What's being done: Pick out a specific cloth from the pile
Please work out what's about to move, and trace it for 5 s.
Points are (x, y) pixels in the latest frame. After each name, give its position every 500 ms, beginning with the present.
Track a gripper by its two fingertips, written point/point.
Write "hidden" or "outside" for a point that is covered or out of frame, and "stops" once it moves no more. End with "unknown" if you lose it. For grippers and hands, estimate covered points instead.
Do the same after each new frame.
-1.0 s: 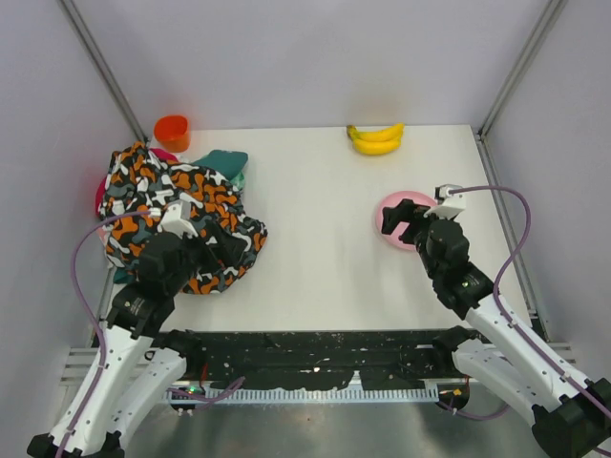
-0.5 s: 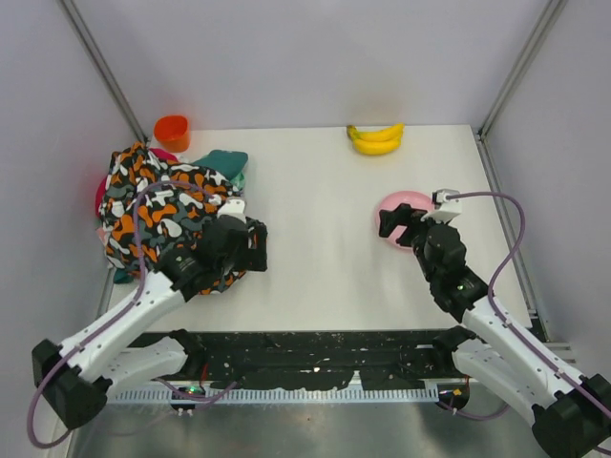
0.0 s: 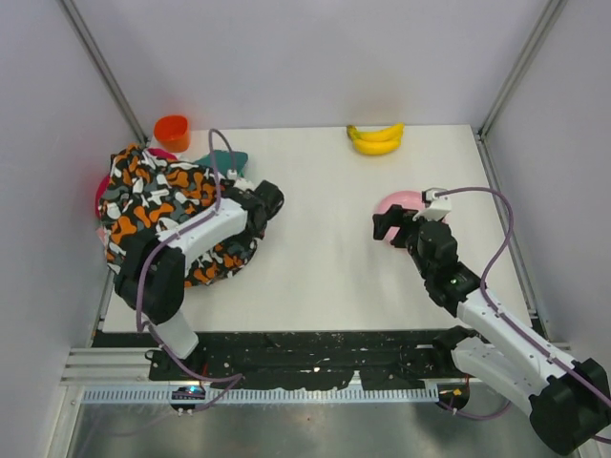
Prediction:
orange camouflage cloth: (170, 216) (148, 206) (143, 201) (141, 200) (140, 197) (152, 202) (156, 210) (156, 210) (160, 212) (168, 219) (170, 221)
purple cloth: hidden (205, 223) (203, 226) (201, 227) (203, 207) (225, 171) (301, 109) (340, 121) (475, 210) (448, 177) (399, 182)
pink patterned cloth: hidden hidden hidden hidden (177, 239) (202, 234) (223, 232) (222, 236) (244, 245) (247, 248) (248, 251)
dark teal cloth: (220, 165) (220, 162) (220, 162) (220, 162) (218, 162) hidden (220, 156) (224, 160) (231, 165) (235, 166) (237, 166)
mint green cloth: (226, 180) (222, 177) (219, 181) (216, 184) hidden hidden (224, 164) (226, 169) (235, 178) (241, 182) (244, 184)
left gripper: (264, 236)/(256, 232) (189, 181)/(179, 182) (165, 165)/(156, 166) (158, 162)/(149, 163) (160, 163)/(150, 164) (170, 172)/(160, 174) (178, 178)/(169, 180) (179, 178)/(169, 180) (180, 179)/(171, 181) (189, 176)/(172, 181) (218, 190)/(193, 197)
right gripper: (376, 239)/(395, 246) (355, 238)/(376, 241) (250, 235)/(265, 240) (218, 233)/(229, 237) (222, 211)/(231, 217) (247, 147)/(253, 153) (345, 39)/(351, 42) (423, 15)/(432, 17) outside (425, 15)/(433, 17) (399, 49)/(407, 51)

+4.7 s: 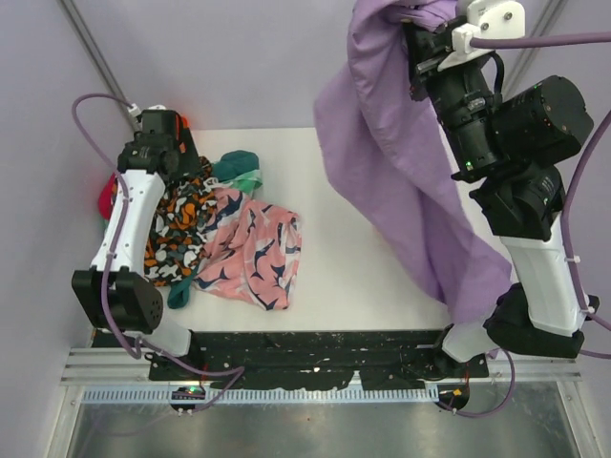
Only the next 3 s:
purple cloth: (415, 167) (386, 195) (371, 233) (359, 249) (349, 240) (353, 232) (357, 232)
left gripper: (200, 172)/(175, 180) (233, 205)/(208, 211) (257, 229)/(232, 235) (257, 231)/(232, 238) (255, 230)/(230, 237) (245, 231)/(219, 238) (233, 239)/(205, 247)
right gripper: (403, 21)/(411, 23) (396, 73)/(403, 76) (390, 158)/(397, 160) (363, 233)/(371, 237) (343, 244)/(352, 249) (352, 230)/(368, 235) (395, 225)/(416, 235)

